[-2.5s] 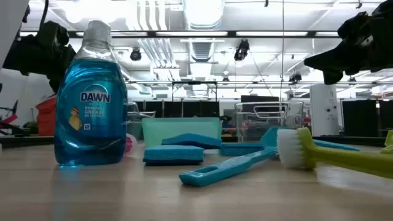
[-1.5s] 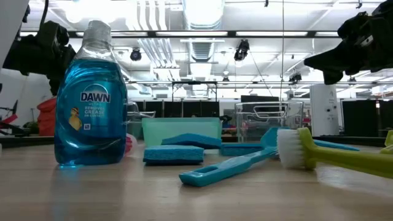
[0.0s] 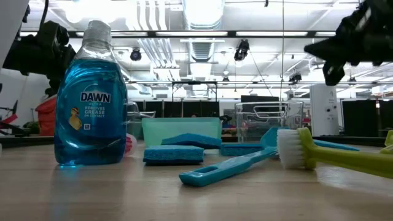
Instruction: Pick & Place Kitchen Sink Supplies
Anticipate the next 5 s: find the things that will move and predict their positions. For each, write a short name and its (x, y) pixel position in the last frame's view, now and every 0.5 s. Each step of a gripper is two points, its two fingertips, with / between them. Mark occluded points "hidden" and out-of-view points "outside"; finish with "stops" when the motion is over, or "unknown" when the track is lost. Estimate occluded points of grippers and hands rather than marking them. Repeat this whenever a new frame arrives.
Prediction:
blue sponge: (321, 147) (321, 147) (321, 147) (321, 147) (321, 147) (321, 147) (318, 147) (302, 146) (297, 140) (289, 122) (255, 64)
blue sponge: (247, 149) (247, 149) (247, 149) (247, 149) (247, 149) (247, 149) (246, 149) (240, 149) (237, 149) stops
blue sponge: (192, 142) (192, 142) (192, 142) (192, 142) (192, 142) (192, 142) (190, 142) (183, 142) (179, 142) (175, 142) (175, 142)
blue dish brush: (238, 161) (238, 161) (238, 161) (238, 161) (238, 161) (238, 161) (238, 161) (238, 161) (236, 161) (226, 163) (226, 163)
robot's left gripper: (103, 80)/(103, 80) (103, 80)/(103, 79) (103, 79)/(103, 78) (103, 78)/(103, 78) (103, 78)/(103, 78) (103, 78)/(103, 78) (103, 78)/(103, 78) (103, 78)/(103, 78) (103, 78)/(103, 78) (103, 78)/(103, 78) (104, 68)/(105, 68)
robot's right gripper: (304, 47)/(304, 47) (307, 45)/(307, 45) (305, 13)/(308, 26) (328, 70)/(344, 84) (334, 104)/(353, 115) (345, 133)/(366, 141) (338, 146)/(361, 154) (323, 145)/(336, 151) (327, 142)/(327, 143) (314, 106)/(314, 106) (279, 51)/(279, 51)

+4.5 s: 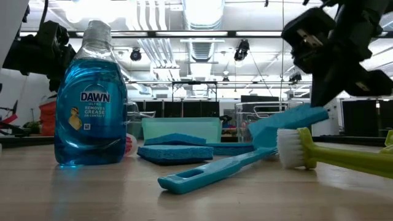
blue sponge: (289, 122) (255, 64) (220, 21) (205, 7) hidden hidden (175, 101) (167, 127) (165, 134) (163, 136) (165, 132)
robot's left gripper: (103, 78)/(103, 78) (104, 68)/(105, 68) (106, 39)/(106, 38) (114, 14)/(112, 4) outside outside outside stops
robot's right gripper: (314, 106)/(314, 106) (279, 51)/(279, 51) (244, 14)/(244, 14) outside outside outside outside (185, 55)/(185, 65) (173, 112)/(172, 110) (173, 130)/(172, 127) (176, 134)/(176, 134)

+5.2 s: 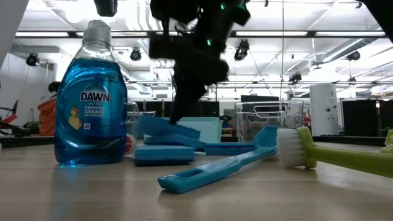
blue sponge: (167, 129) (161, 76) (162, 27) (160, 9) (158, 6) (155, 2) (158, 15) (162, 31) (166, 48) (177, 70) (176, 96)
blue sponge: (164, 155) (145, 157) stops
robot's left gripper: outside outside outside outside outside outside outside (153, 14)/(154, 13) (163, 39)/(163, 38) (172, 64)/(173, 64) (171, 85)/(172, 85)
robot's right gripper: (170, 118)/(170, 118) (167, 58)/(167, 58) outside outside outside outside outside outside outside outside outside

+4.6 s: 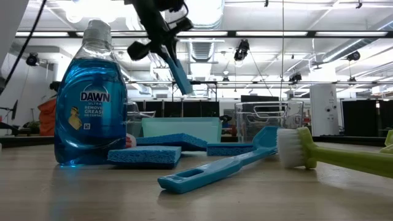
blue sponge: (179, 74) (175, 101) (174, 109) (173, 117) (172, 122) (172, 125) (173, 126) stops
robot's left gripper: (173, 68)/(175, 67) (170, 90)/(172, 89) (169, 105)/(171, 105) (168, 110)/(170, 110) (169, 111)/(170, 110) (168, 112)/(170, 112) (169, 116)/(171, 115) (170, 116)/(174, 116) (168, 115)/(180, 114) (169, 112)/(181, 110) (174, 94)/(186, 91)

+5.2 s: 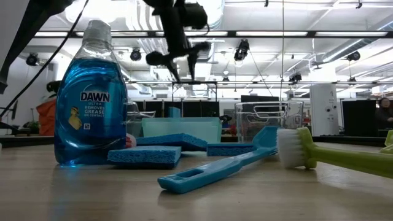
blue sponge: (236, 149) (236, 149) (236, 149) (236, 149) (236, 149) (236, 149) (235, 149) (236, 149) (226, 109) (216, 22) hidden
robot's left gripper: (179, 82)/(191, 79) (193, 38)/(203, 30) outside outside outside outside outside outside outside outside outside
robot's right gripper: outside (275, 22)/(281, 38) (269, 64)/(284, 79) (252, 107)/(271, 118) (256, 129)/(276, 137) (253, 135)/(273, 144) (252, 143)/(270, 151) (259, 150)/(259, 150) (244, 102)/(244, 103) (234, 26)/(234, 26) outside

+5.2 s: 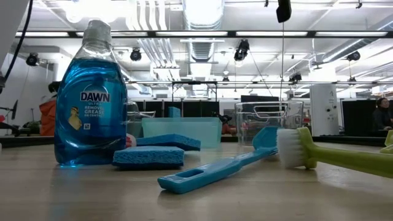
blue sponge: hidden hidden hidden hidden hidden hidden hidden hidden (202, 34) (199, 67) (196, 99)
robot's left gripper: outside outside outside outside outside outside outside outside (196, 27)/(197, 25) (196, 63)/(198, 63) (193, 89)/(194, 88)

